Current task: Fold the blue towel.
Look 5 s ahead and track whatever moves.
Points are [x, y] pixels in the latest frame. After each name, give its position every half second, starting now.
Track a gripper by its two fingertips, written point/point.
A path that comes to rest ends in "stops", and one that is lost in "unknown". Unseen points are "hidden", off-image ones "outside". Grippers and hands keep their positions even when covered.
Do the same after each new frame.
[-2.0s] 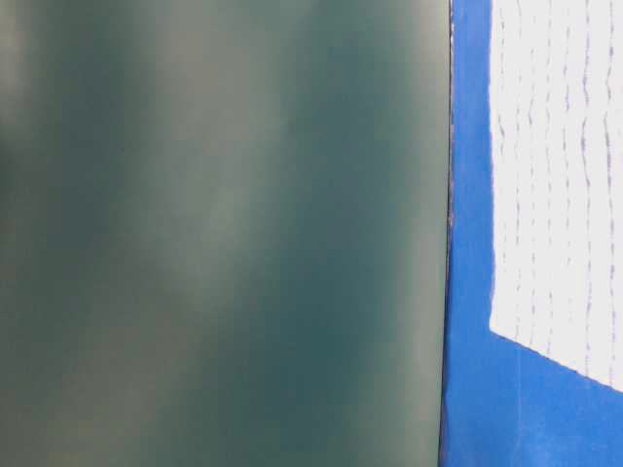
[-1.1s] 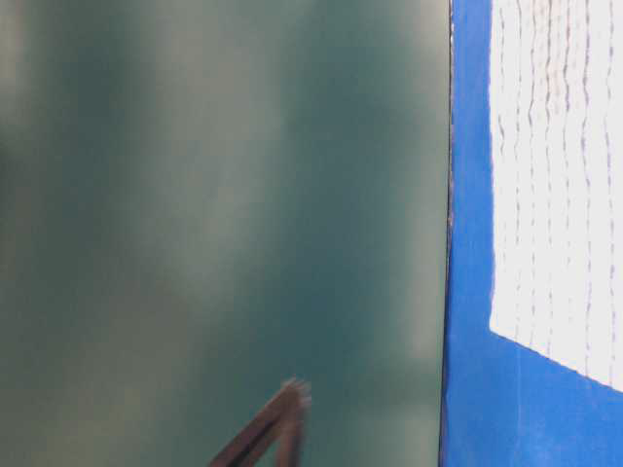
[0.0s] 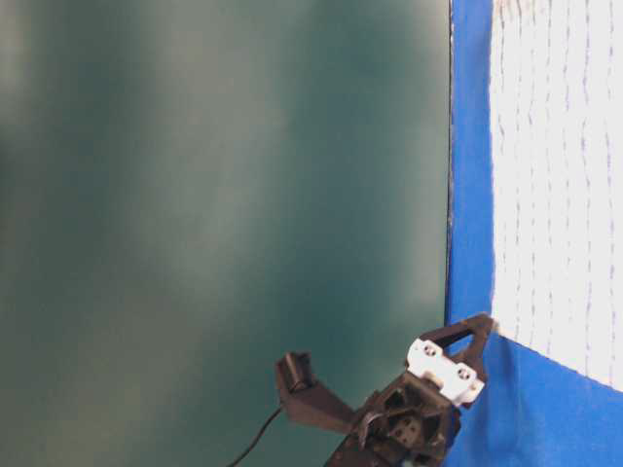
white towel with blue stripes: [559, 181] [559, 181] [559, 183] [546, 182] [553, 181] [569, 185] [579, 192] [590, 199] stops
robot's left gripper: [462, 348]/[481, 311] [481, 329]/[491, 315] [488, 327]/[491, 323] [447, 327]/[450, 324] [453, 333]/[456, 331] [533, 373]/[538, 374] [557, 384]/[564, 387] [553, 378]/[570, 385] [495, 369]/[541, 379] [475, 353]/[516, 350] [521, 346]/[567, 338]

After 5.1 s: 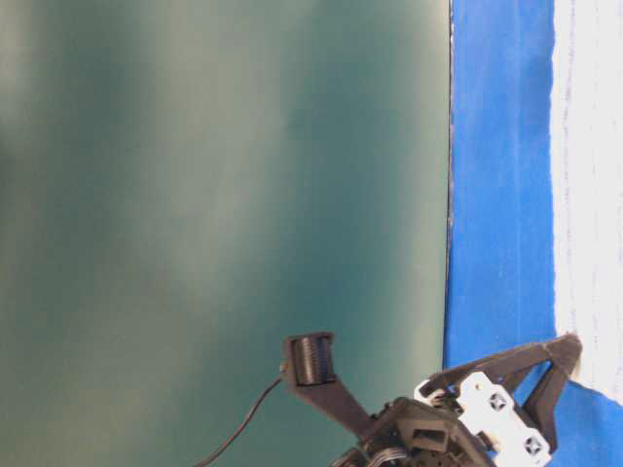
white towel with blue stripes: [589, 195] [589, 195] [574, 197] [531, 197] [517, 184] [468, 132] [475, 74] [497, 25] [513, 55] [528, 105] [541, 148]
robot's left gripper: [526, 345]/[573, 338] [567, 343]/[573, 343] [539, 360]/[545, 359] [430, 354]/[434, 354] [421, 304]/[424, 305] [391, 157]/[395, 155] outside outside [523, 46]/[528, 39] [541, 136]/[546, 131] [496, 184]/[529, 156]
robot's right gripper: outside outside outside outside outside [322, 81]/[318, 70] [312, 110]/[309, 99] [329, 50]/[324, 39] [373, 174]/[368, 163] [379, 206]/[373, 195] [379, 218]/[356, 186]

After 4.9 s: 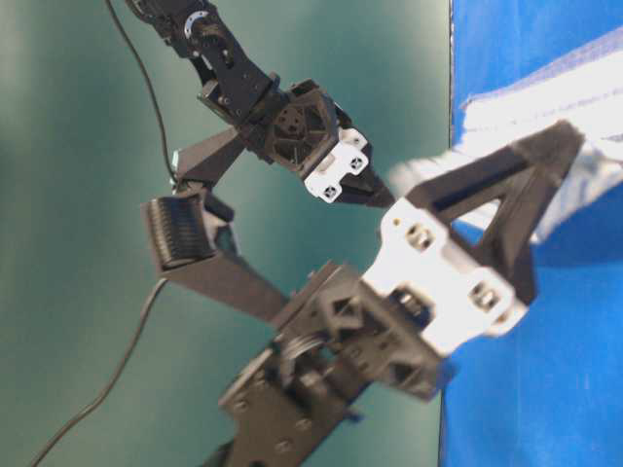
white towel with blue stripes: [540, 146] [546, 155] [550, 162] [550, 162] [550, 162] [550, 162] [550, 162] [549, 164] [542, 168] [534, 166] [567, 156]
robot's left gripper: [523, 161]/[560, 127] [320, 260]/[328, 252] [255, 328]/[256, 314] [293, 302]/[299, 277] [396, 264]/[410, 222] [444, 240]/[461, 196] [465, 223]/[468, 217] [456, 227]/[458, 222] [426, 228]/[428, 223] [441, 235]/[444, 231] [544, 228]/[551, 226]
robot's right gripper: [386, 216]/[367, 188] [316, 174]/[300, 149] [262, 65]/[263, 54] [311, 81]/[308, 57] [421, 123]/[410, 85] [476, 133]/[462, 93] [474, 127]/[468, 113] [467, 130]/[462, 114] [431, 135]/[427, 120] [431, 122]/[426, 109] [518, 75]/[508, 70]

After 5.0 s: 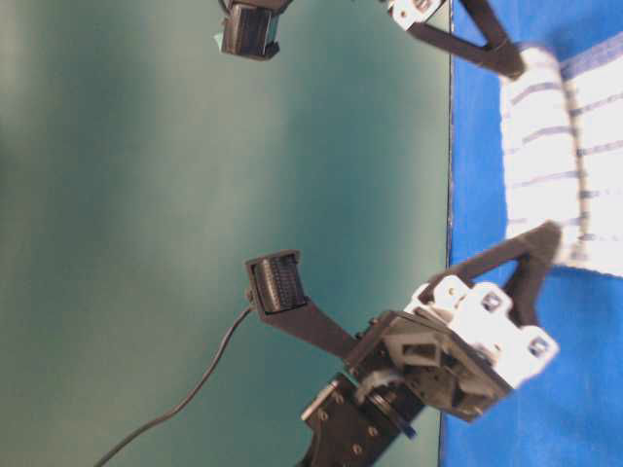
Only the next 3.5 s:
robot's left gripper: [544, 228]/[551, 226] [613, 235]/[621, 235] [608, 236]/outside [472, 272]/[516, 278] [280, 366]/[290, 396] outside outside outside
robot's right gripper: [518, 75]/[508, 70] [581, 48]/[565, 52] [591, 47]/[574, 51] [511, 60]/[486, 67] outside/[243, 4] outside outside outside

